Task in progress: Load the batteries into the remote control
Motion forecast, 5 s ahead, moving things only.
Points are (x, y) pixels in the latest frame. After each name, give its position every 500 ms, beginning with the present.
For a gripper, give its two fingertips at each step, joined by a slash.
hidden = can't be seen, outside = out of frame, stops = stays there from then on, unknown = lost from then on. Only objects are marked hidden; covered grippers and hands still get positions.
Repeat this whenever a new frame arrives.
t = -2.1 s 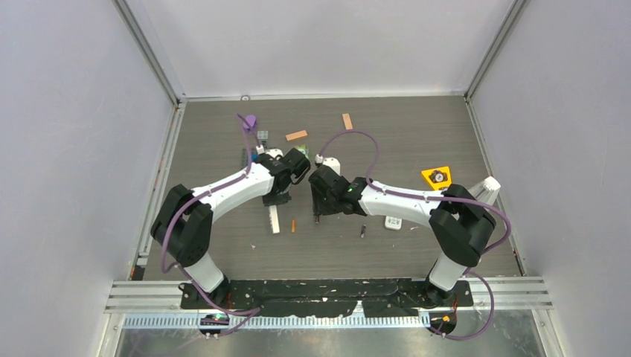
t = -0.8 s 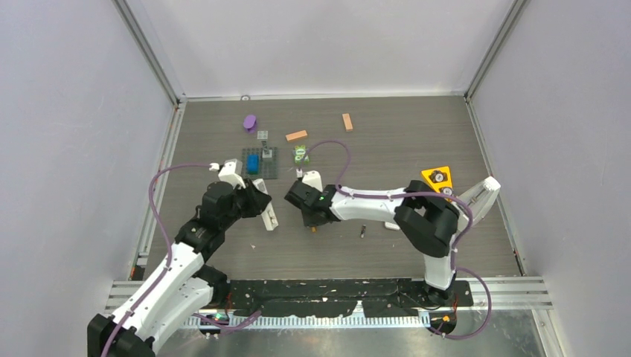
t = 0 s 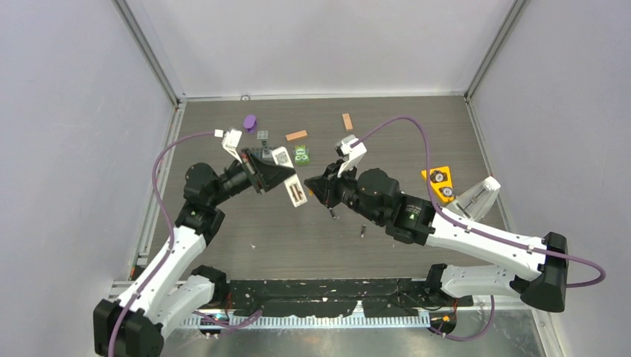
white remote with open battery compartment: (290, 177) (291, 170) (290, 170) (290, 169) (290, 168) (290, 167) (290, 167) (291, 167) (291, 162) (287, 156) (287, 155)
orange battery: (312, 191) (295, 186) (295, 186) hidden hidden hidden hidden (297, 180) (299, 177) (296, 169) (297, 168)
robot's left gripper: (292, 167)/(293, 169) (295, 160)/(295, 159) (294, 160)/(294, 159) (293, 160)/(293, 158) (293, 159)/(292, 158) (292, 158)/(292, 156) (292, 158)/(292, 156) (293, 158)/(292, 156) (292, 153)/(292, 151) (288, 148)/(287, 146) (287, 146)/(286, 143)
robot's right gripper: (307, 181)/(309, 180) (291, 176)/(293, 175) (291, 173)/(293, 172) (292, 175)/(294, 174) (291, 176)/(294, 174) (288, 178)/(294, 174) (288, 171)/(298, 166) (293, 165)/(318, 164) (285, 168)/(304, 177) (287, 157)/(302, 173) (287, 159)/(297, 171)

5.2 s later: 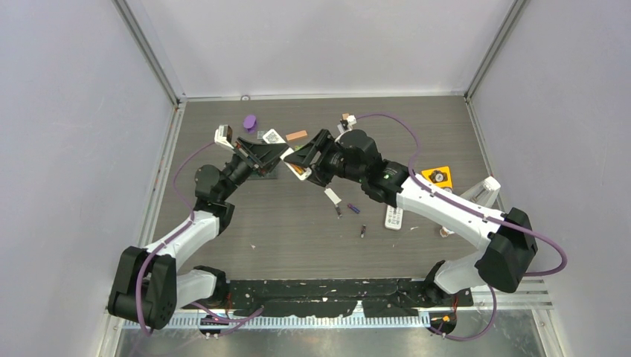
white remote with open battery compartment: (287, 155) (286, 154) (284, 154) (283, 155) (284, 159) (283, 159) (285, 163) (286, 175) (284, 186) (281, 192) (280, 194)
orange battery: (297, 168) (295, 166) (294, 166) (293, 167) (293, 170) (293, 171) (294, 175) (292, 190) (288, 202) (284, 207) (282, 210)
robot's left gripper: (288, 146)/(287, 144) (286, 145)/(285, 143) (285, 146)/(284, 143) (284, 146)/(283, 144) (284, 150)/(283, 147) (284, 151)/(283, 148) (285, 152)/(283, 149) (289, 166)/(289, 165) (287, 183)/(288, 186) stops
robot's right gripper: (286, 159)/(297, 171) (286, 159)/(294, 168) (286, 161)/(292, 168) (286, 161)/(294, 170) (294, 165)/(303, 175) (295, 172)/(299, 176) (294, 172)/(300, 178) (309, 164)/(323, 173) (331, 181)/(352, 177) (334, 201)/(346, 198) (343, 210)/(352, 208)

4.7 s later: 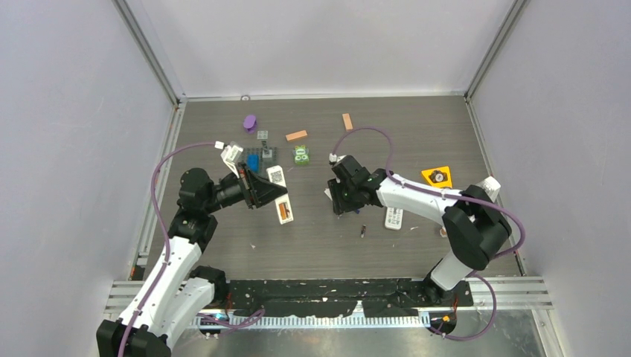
white remote with open battery compartment: (280, 194) (281, 194) (282, 194) (282, 194) (283, 196) (282, 196) (282, 193) (286, 186) (299, 184) (310, 185) (313, 186)
orange battery: (282, 210) (283, 210) (284, 210) (284, 210) (285, 212) (284, 212) (285, 208) (290, 202) (303, 198) (314, 198) (317, 199)
black battery: (363, 232) (363, 232) (363, 232) (363, 232) (363, 232) (363, 232) hidden hidden (320, 183) hidden hidden
robot's left gripper: (284, 186)/(286, 188) (284, 186)/(287, 188) (285, 186)/(287, 187) (285, 186)/(288, 187) (286, 187)/(288, 189) (285, 188)/(287, 189) (283, 186)/(285, 187) (287, 176)/(288, 176) (301, 175)/(302, 174) (312, 177)/(313, 174) (315, 179)/(316, 176)
robot's right gripper: (336, 210)/(346, 207) (347, 207)/(357, 205) (348, 207)/(359, 205) (356, 220)/(372, 218) (361, 232)/(369, 231) (360, 231)/(365, 230) (356, 229)/(358, 229) (329, 206)/(330, 205) (321, 189)/(322, 187) (323, 202)/(324, 201) (324, 199)/(326, 198)

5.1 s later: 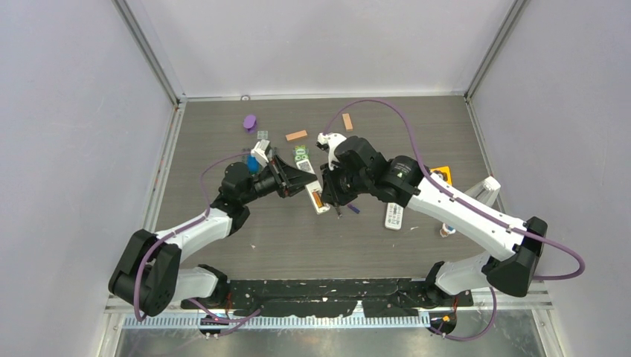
white remote with open battery compartment: (314, 186) (313, 186) (313, 186) (309, 178) (300, 169) (297, 166) (295, 165) (295, 165) (294, 165) (287, 165) (279, 175)
orange battery: (317, 199) (317, 198) (317, 197) (315, 189) (308, 178) (305, 175) (304, 173) (304, 173) (304, 173) (297, 176) (289, 188)
black battery: hidden hidden hidden (317, 184) (310, 175) (307, 172) (306, 171) (306, 171) (306, 171) (300, 174) (292, 186)
robot's left gripper: (315, 179)/(316, 176) (315, 178)/(315, 175) (315, 178)/(316, 175) (312, 170)/(312, 166) (299, 161)/(298, 156) (297, 159)/(295, 154) (297, 158)/(295, 154) (295, 157)/(293, 153) (295, 157)/(293, 153) (287, 155)/(287, 152) (277, 167)/(279, 165)
robot's right gripper: (323, 199)/(325, 198) (321, 198)/(325, 196) (319, 200)/(333, 193) (322, 183)/(346, 177) (317, 170)/(337, 172) (315, 168)/(327, 169) (312, 168)/(320, 169) (311, 169)/(318, 170) (315, 170)/(320, 171) (320, 167)/(340, 167) (328, 183)/(351, 179)

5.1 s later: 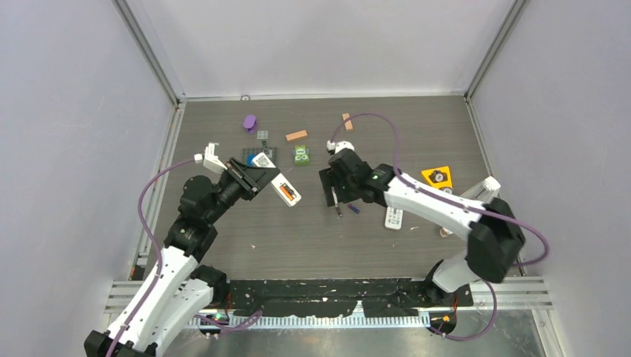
white remote with open battery compartment: (276, 179) (272, 186) (279, 200) (285, 212) stops
orange battery: (286, 192) (281, 199) (287, 212) (292, 222) stops
black battery: (289, 190) (284, 197) (289, 210) (294, 221) stops
white battery cover: (332, 195) (332, 195) (332, 195) (332, 195) (332, 195) (332, 195) (333, 196) (334, 196) (334, 196) hidden (318, 194)
robot's left gripper: (275, 171)/(277, 168) (270, 178)/(273, 176) (276, 194)/(278, 191) (282, 207)/(285, 204) (276, 213)/(281, 203) (266, 224)/(273, 205) (260, 231)/(268, 212) (260, 229)/(270, 213) (264, 225)/(275, 210) (271, 217)/(284, 206) (281, 200)/(295, 191)
robot's right gripper: (328, 198)/(349, 191) (325, 198)/(340, 189) (331, 198)/(341, 193) (332, 198)/(341, 193) (332, 198)/(342, 194) (334, 201)/(344, 197) (335, 205)/(344, 201) (334, 205)/(345, 200) (335, 205)/(342, 202) (335, 204)/(341, 201) (321, 204)/(327, 201)

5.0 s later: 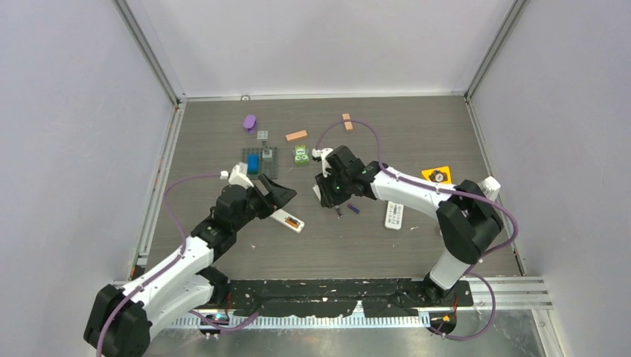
white battery cover: (318, 193) (306, 205) (300, 207) (295, 206) (292, 214) (293, 219) (285, 214) (283, 214) (280, 214) (277, 214) (306, 208)
robot's left gripper: (280, 200)/(294, 191) (292, 201)/(302, 195) (300, 198)/(301, 198) (292, 196)/(292, 195) (291, 209)/(291, 208) (286, 215)/(286, 215) (287, 219)/(287, 218) (288, 222)/(289, 221) (289, 221)/(289, 221) (280, 229)/(289, 206) (255, 216)/(274, 205)
robot's right gripper: (323, 204)/(329, 201) (309, 215)/(314, 210) (306, 216)/(311, 211) (298, 221)/(310, 201) (298, 219)/(310, 196) (298, 223)/(311, 199) (290, 230)/(298, 205) (291, 231)/(296, 214) (293, 226)/(294, 223) (295, 225)/(295, 224) (308, 215)/(308, 215)

